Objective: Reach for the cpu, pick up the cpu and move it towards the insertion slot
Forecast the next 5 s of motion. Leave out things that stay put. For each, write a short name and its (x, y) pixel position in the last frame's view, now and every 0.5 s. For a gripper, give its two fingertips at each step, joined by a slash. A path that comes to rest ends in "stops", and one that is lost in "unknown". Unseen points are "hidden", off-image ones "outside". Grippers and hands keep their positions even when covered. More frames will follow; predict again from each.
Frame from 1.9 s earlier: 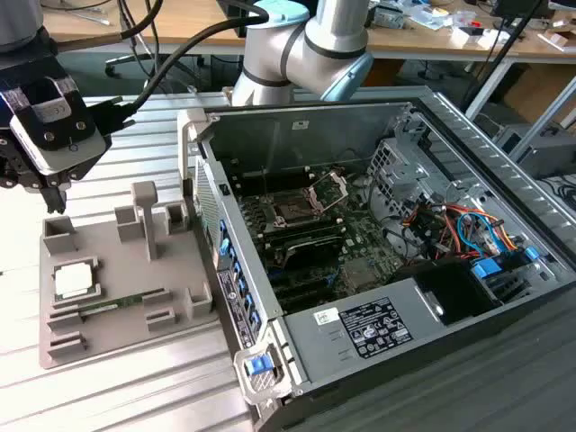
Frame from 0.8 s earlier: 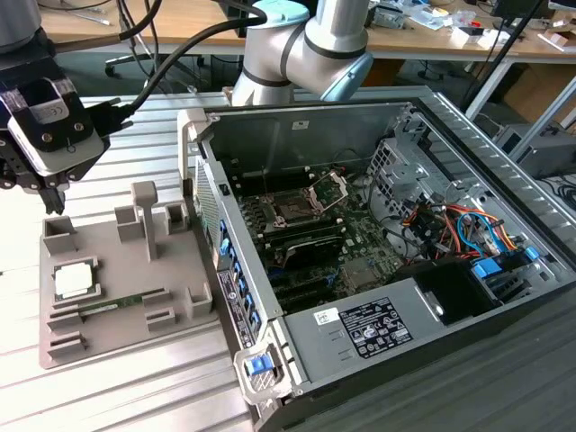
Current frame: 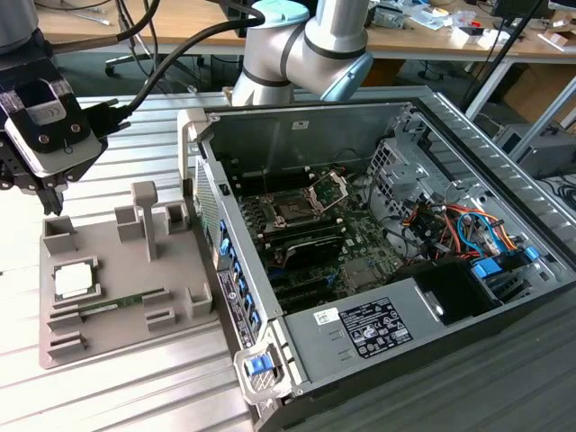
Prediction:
gripper: (55, 204)/(54, 204) (54, 204)/(53, 204) (53, 204)/(53, 204) (52, 205)/(52, 205) (49, 206)/(49, 206) (46, 206)/(46, 206) (45, 207)/(45, 207) (43, 207)/(43, 207) (41, 208)/(41, 208) (39, 208)/(39, 208) (36, 209)/(36, 209)

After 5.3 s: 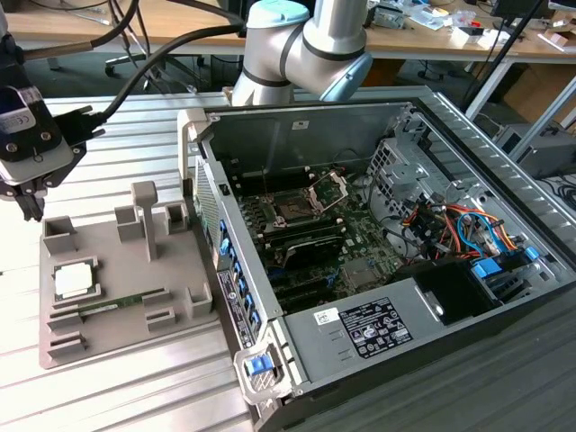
gripper: (35, 209)/(35, 209) (33, 210)/(33, 210) (32, 210)/(31, 210) (29, 211)/(29, 211) (27, 212)/(26, 212) (25, 212)/(25, 212) (23, 213)/(23, 213) (21, 214)/(21, 214) (19, 214)/(19, 214) (17, 215)/(16, 215) (14, 216)/(14, 216)

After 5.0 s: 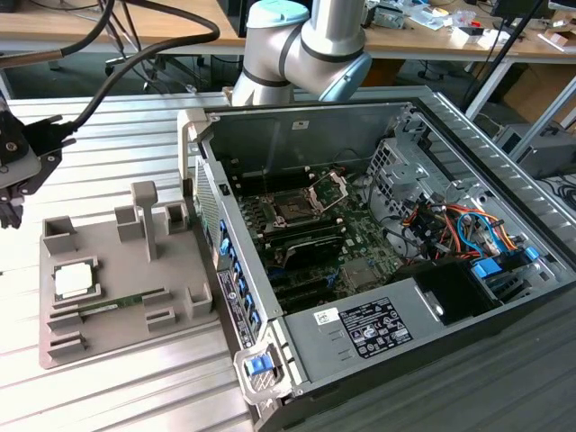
gripper: (14, 216)/(14, 216) (12, 217)/(11, 217) (9, 218)/(9, 218) (6, 219)/(6, 219) (4, 220)/(3, 220) (1, 220)/(1, 221) outside outside outside outside outside

